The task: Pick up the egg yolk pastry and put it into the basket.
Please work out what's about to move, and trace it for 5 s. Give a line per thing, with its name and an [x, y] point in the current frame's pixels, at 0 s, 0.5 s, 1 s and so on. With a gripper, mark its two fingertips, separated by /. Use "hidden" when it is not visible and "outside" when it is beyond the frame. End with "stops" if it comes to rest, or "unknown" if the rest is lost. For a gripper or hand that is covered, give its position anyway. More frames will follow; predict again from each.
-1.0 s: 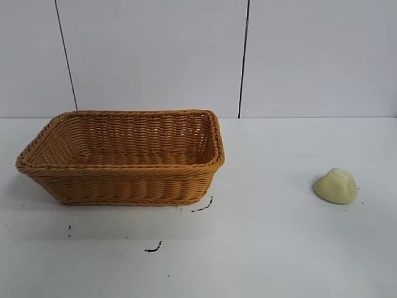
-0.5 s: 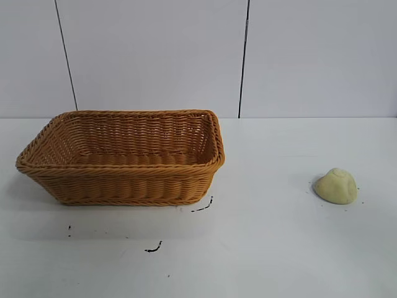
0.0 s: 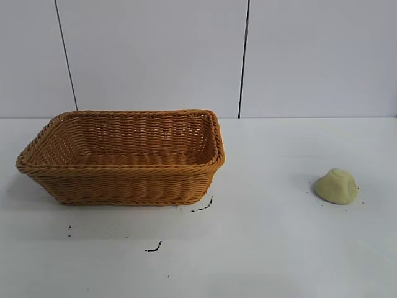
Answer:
pale yellow egg yolk pastry: [336, 187] [336, 187] [336, 187] [336, 187] [336, 187] [337, 186] [338, 183] [335, 134] [328, 68] [234, 78] [161, 119]
robot's right gripper: outside outside [358, 99]/outside [321, 123]/[356, 123] [316, 164]/[350, 163] [312, 187]/[345, 186] [326, 188]/[335, 187] [331, 113]/[339, 113] [317, 65]/[324, 66] [225, 79]/[233, 79] [140, 120]/[148, 118]

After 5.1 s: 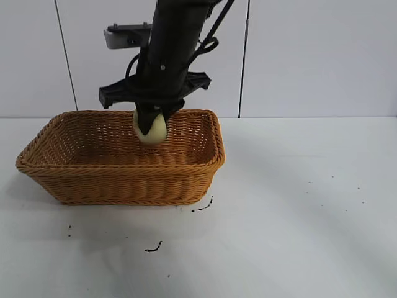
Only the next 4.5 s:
pale yellow egg yolk pastry: [150, 127] [146, 161] stops
robot's right gripper: [139, 129]/[147, 128] [131, 162]/[152, 157] [125, 89]/[157, 83] [215, 71]/[243, 67] [307, 69]/[337, 68] [308, 71]/[338, 72] [351, 68]/[390, 69] outside outside outside

